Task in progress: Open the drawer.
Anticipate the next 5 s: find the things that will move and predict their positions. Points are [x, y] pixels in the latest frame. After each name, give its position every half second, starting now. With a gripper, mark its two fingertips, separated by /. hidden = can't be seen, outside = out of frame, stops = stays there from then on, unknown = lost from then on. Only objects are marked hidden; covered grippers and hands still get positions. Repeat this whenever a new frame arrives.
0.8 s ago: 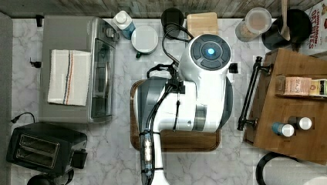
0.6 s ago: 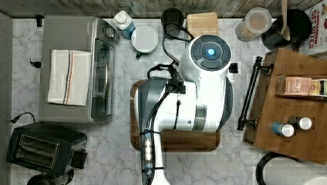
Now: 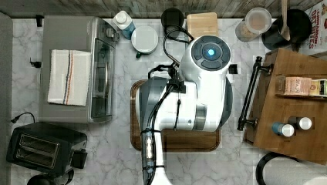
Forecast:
wooden drawer with black handle: [278, 102] [278, 102] [278, 102] [278, 102] [278, 102] [278, 102] [278, 102] [278, 102] [278, 102] [276, 102] [272, 100]
robot gripper: [193, 78]/[216, 78] [195, 80]/[217, 79] [215, 85]/[236, 83] [234, 90]/[255, 88] [244, 91]/[263, 89] [237, 87]/[256, 86] [232, 86]/[251, 85] [240, 88]/[256, 88] [246, 89]/[256, 91] [245, 90]/[252, 91] [241, 88]/[247, 90]

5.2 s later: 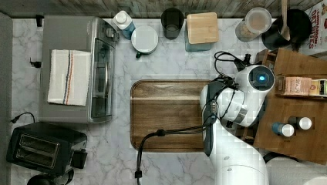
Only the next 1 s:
wooden drawer with black handle: [269, 100] [252, 95] [239, 92]
bag of chips: hidden [260, 76] [250, 73]
light wooden block: hidden [247, 102] [237, 100]
robot gripper: [238, 87]/[244, 89] [216, 81]/[222, 82] [199, 76]/[205, 77]

